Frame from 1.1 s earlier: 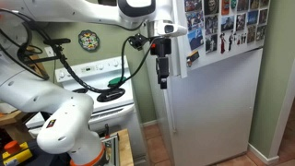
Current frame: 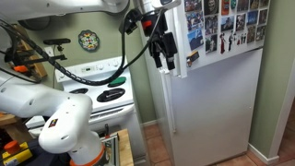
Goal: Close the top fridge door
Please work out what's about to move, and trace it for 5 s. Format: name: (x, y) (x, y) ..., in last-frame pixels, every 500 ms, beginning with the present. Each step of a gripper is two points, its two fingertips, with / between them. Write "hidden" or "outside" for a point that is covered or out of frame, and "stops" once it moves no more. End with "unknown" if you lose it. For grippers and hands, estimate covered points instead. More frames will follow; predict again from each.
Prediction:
gripper: (172, 69)/(160, 68) (172, 66)/(158, 64) (171, 54)/(153, 54) (166, 41)/(146, 43) (162, 30)/(141, 34) (163, 20)/(141, 23) (164, 19)/(141, 22) (169, 6)/(146, 13) (180, 3)/(157, 10) (185, 6)/(163, 11) (190, 9)/(169, 14)

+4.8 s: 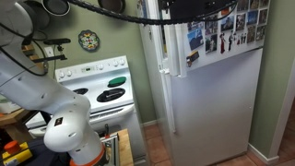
white freezer door with photo magnets: (219, 29) (219, 29) (219, 29) (217, 29) (214, 29) (211, 29) stops
gripper: (189, 7)/(167, 13) (190, 12)/(169, 16) (190, 13)/(169, 17) (185, 15)/(166, 18) (176, 19)/(158, 20) (167, 23)/(152, 23) (164, 24)/(149, 23) (165, 23)/(150, 23) (172, 15)/(153, 17) (175, 11)/(152, 15) (169, 9)/(145, 12)

